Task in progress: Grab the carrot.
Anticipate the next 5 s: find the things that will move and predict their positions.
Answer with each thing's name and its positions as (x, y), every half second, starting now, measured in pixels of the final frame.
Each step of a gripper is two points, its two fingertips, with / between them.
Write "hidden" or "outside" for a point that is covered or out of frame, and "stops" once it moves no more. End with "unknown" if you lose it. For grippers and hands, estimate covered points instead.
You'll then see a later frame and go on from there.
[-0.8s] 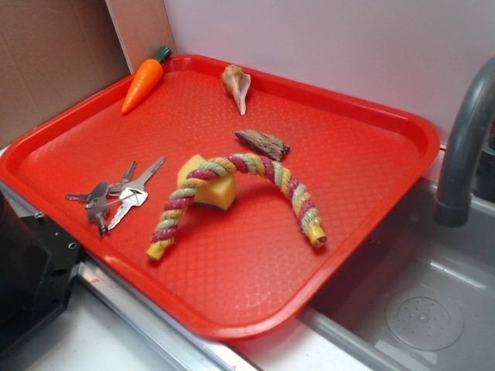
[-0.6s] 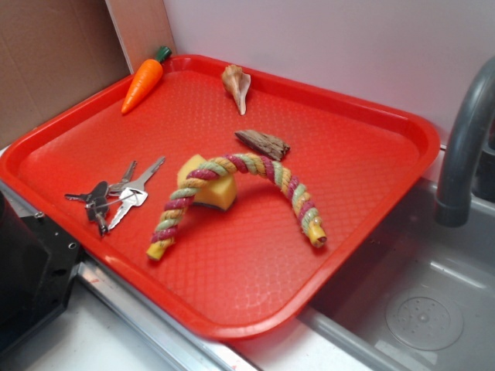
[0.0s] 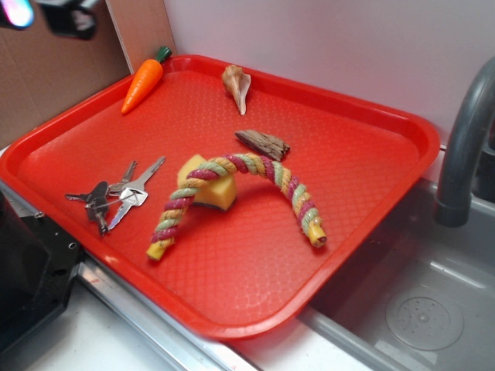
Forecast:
orange toy carrot: (145, 81) (145, 81) (145, 81) (145, 81) (145, 81) (142, 81) (142, 72) (144, 61) (128, 46) (95, 31) (115, 43)
robot's right gripper: (33, 33)/(84, 41) (77, 46)/(127, 53) (113, 64)/(162, 64) (129, 83)/(176, 81) (103, 77)/(150, 73) (107, 91)/(151, 88) (133, 89)/(173, 89) (157, 97)/(183, 98) (128, 65)/(156, 66) (74, 51)/(98, 52) (100, 65)/(122, 72)

